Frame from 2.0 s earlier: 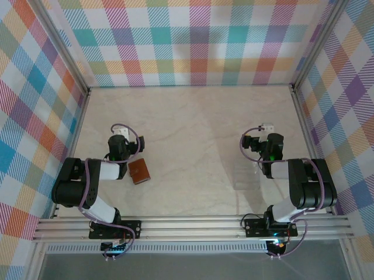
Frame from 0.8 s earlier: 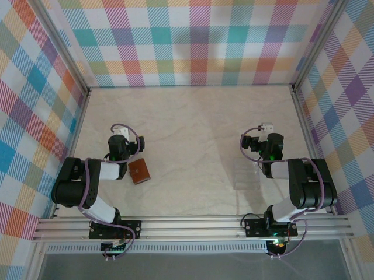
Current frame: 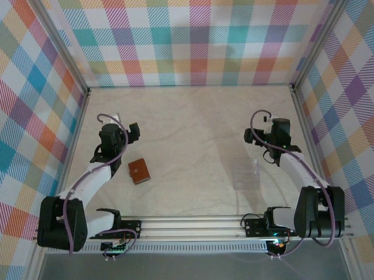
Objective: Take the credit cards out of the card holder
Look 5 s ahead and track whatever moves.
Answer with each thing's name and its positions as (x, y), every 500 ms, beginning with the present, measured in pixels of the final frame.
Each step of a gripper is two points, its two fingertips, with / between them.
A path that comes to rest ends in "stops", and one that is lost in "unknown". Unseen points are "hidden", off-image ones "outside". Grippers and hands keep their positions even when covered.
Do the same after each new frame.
brown leather card holder: (139, 171) (139, 171) (139, 171) (139, 171) (139, 171) (139, 172) (139, 172) (139, 173) (156, 177) (177, 182) (182, 183)
clear plastic tray: (246, 174) (246, 174) (246, 174) (245, 173) (243, 172) (231, 161) (215, 149) (200, 136) (195, 137) (192, 141) (192, 142)
robot's left gripper: (113, 126)/(134, 123) (121, 143)/(141, 137) (124, 150)/(143, 144) (124, 151)/(143, 146) (125, 154)/(144, 148) (127, 158)/(146, 152) (130, 168)/(149, 161) (133, 172)/(148, 168) (157, 176)/(171, 175) (175, 181)/(189, 182) (179, 181)/(196, 182)
robot's right gripper: (253, 131)/(273, 133) (259, 154)/(269, 158) (260, 161)/(267, 164) (259, 163)/(264, 165) (261, 163)/(262, 163) (255, 157)/(255, 157) (237, 136)/(237, 136) (214, 120)/(214, 120) (201, 123)/(201, 123) (204, 130)/(205, 130) (202, 127)/(211, 127)

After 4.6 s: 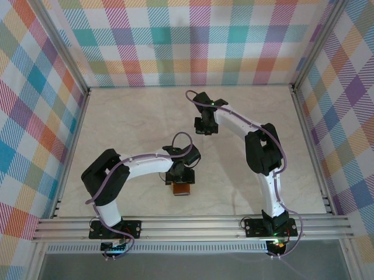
robot's left gripper: (177, 181)/(192, 182) (180, 180)/(197, 181) (177, 174)/(191, 174) (169, 180)/(174, 179) (171, 183)/(176, 183) (171, 183)/(176, 182) (184, 175)/(190, 175) (184, 180)/(189, 180) (183, 181)/(189, 182) (183, 180)/(184, 180) (173, 181)/(173, 181)
robot's right gripper: (203, 130)/(206, 130) (203, 125)/(212, 125) (205, 151)/(213, 152) (193, 171)/(200, 173) (189, 174)/(194, 175) (189, 173)/(191, 174) (191, 173)/(192, 173) (193, 174)/(193, 174) (193, 174)/(193, 174) (193, 174)/(194, 174) (196, 172)/(197, 172)

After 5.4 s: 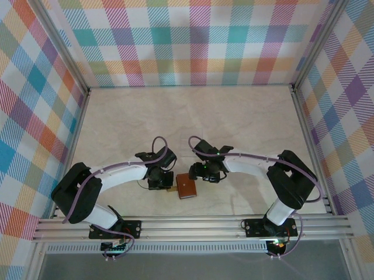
robot's left gripper: (169, 186)/(170, 186) (169, 184)/(169, 184) (170, 184)/(170, 184) (170, 184)/(170, 184) (169, 184)/(169, 184) (165, 183)/(168, 183) (170, 174)/(176, 173) (173, 182)/(177, 181) stops
robot's right gripper: (194, 175)/(208, 175) (180, 179)/(199, 176) (181, 182)/(201, 178) (184, 179)/(203, 175) (198, 175)/(207, 173) (207, 177)/(208, 176) (202, 174)/(203, 174) (200, 173)/(201, 173) (203, 175)/(205, 175) (206, 178)/(216, 176) (206, 178)/(220, 174)

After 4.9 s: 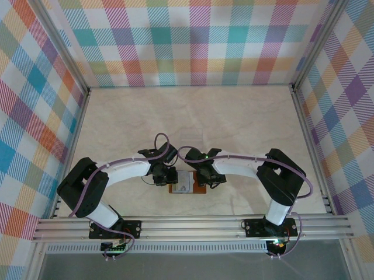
robot's left gripper: (174, 182)/(177, 182) (174, 181)/(178, 181) (175, 175)/(180, 175) (177, 179)/(180, 179) (177, 178)/(180, 178) (177, 178)/(180, 178) (176, 177)/(180, 177) (175, 174)/(179, 174) (177, 176)/(180, 177) stops
robot's right gripper: (206, 178)/(220, 174) (206, 178)/(222, 173) (201, 173)/(216, 170) (191, 172)/(196, 172) (185, 175)/(189, 176) (186, 175)/(192, 176) (188, 173)/(196, 174) (190, 173)/(196, 174) (189, 173)/(193, 174) (187, 175)/(191, 176) (187, 176)/(190, 177)

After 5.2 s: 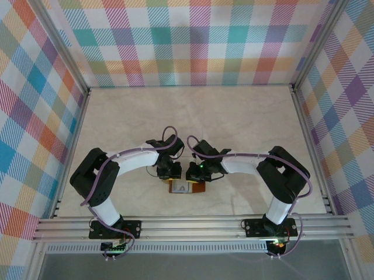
robot's right gripper: (188, 177)/(190, 177) (189, 177)/(189, 177) (192, 177)/(194, 177) (190, 177)/(195, 177) (188, 177)/(195, 178) (191, 176)/(196, 177) (194, 176)/(199, 177) stops

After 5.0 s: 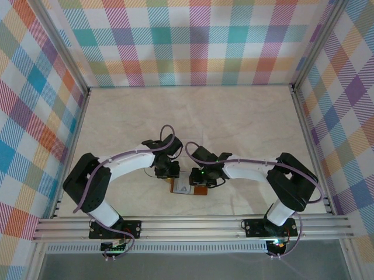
robot's right gripper: (194, 179)/(199, 179) (186, 179)/(192, 179) (187, 179)/(192, 180) (189, 179)/(194, 180) (188, 178)/(191, 179) (187, 177)/(190, 178) (188, 177)/(190, 178) (189, 178)/(190, 178) (194, 179)/(196, 179) (192, 178)/(195, 179) (190, 176)/(192, 177)

